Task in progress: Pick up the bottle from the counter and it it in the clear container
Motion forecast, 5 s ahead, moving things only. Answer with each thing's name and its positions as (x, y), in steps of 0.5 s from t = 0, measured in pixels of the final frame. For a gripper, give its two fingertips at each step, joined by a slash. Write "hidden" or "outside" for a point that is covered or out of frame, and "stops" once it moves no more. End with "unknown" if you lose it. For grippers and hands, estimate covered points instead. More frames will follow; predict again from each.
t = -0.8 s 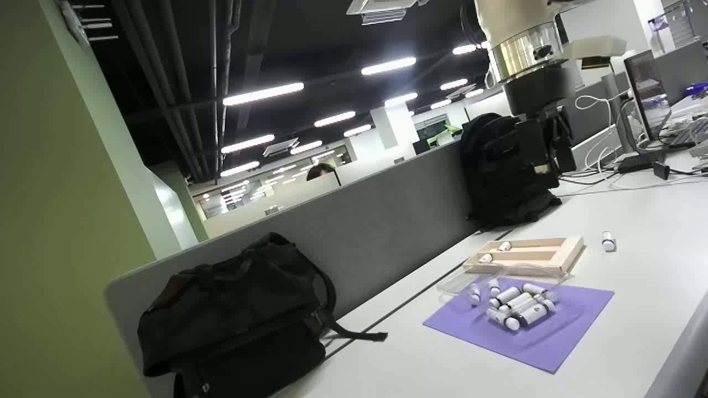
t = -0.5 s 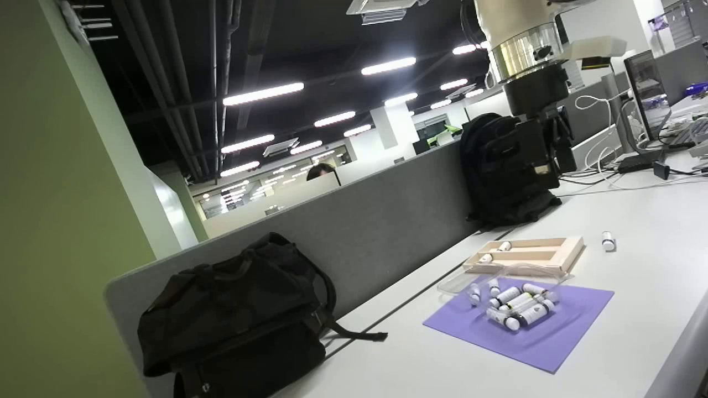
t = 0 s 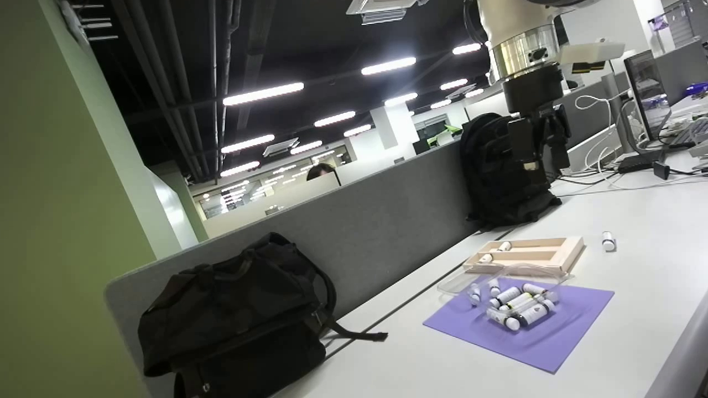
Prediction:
black two-finger gripper: (538, 184)/(562, 167) (540, 174)/(575, 163) (538, 170)/(579, 161) (555, 180)/(599, 175) (570, 193)/(617, 193) (574, 201)/(621, 204) (579, 208)/(627, 210) (586, 218)/(633, 219) (596, 234)/(639, 234) (606, 245)/(636, 241) (608, 245)/(622, 242)

